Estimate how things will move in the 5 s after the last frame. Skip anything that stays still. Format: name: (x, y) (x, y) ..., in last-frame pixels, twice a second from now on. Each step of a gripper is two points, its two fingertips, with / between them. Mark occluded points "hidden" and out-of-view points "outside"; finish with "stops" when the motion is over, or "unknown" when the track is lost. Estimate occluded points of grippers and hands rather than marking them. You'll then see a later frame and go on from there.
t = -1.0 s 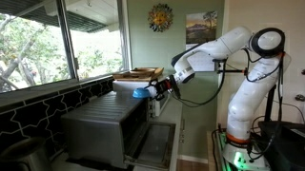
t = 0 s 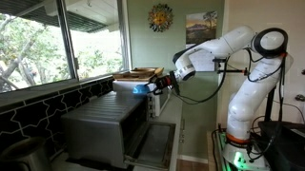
blue bowl: (142, 89) (147, 90) (156, 95) (162, 101) (162, 108) (160, 119) (150, 120) (141, 120) (136, 120) (133, 121) (131, 122)
gripper: (147, 94)/(145, 87) (151, 90)/(149, 82) (166, 99)/(163, 91) (172, 103)/(169, 96) (173, 110)/(169, 103) (171, 120)/(166, 113) (160, 121)/(157, 114) (150, 122)/(147, 115) (144, 123)/(140, 115) (142, 123)/(138, 116) (144, 125)/(138, 113)

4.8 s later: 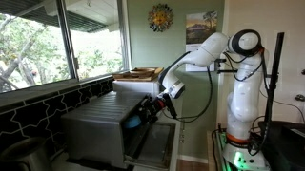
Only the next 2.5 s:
gripper: (143, 125)/(138, 115) (147, 126)/(140, 113) (155, 124)/(146, 113) (164, 112)/(157, 104) (172, 94)/(167, 89) (179, 85)/(175, 81)

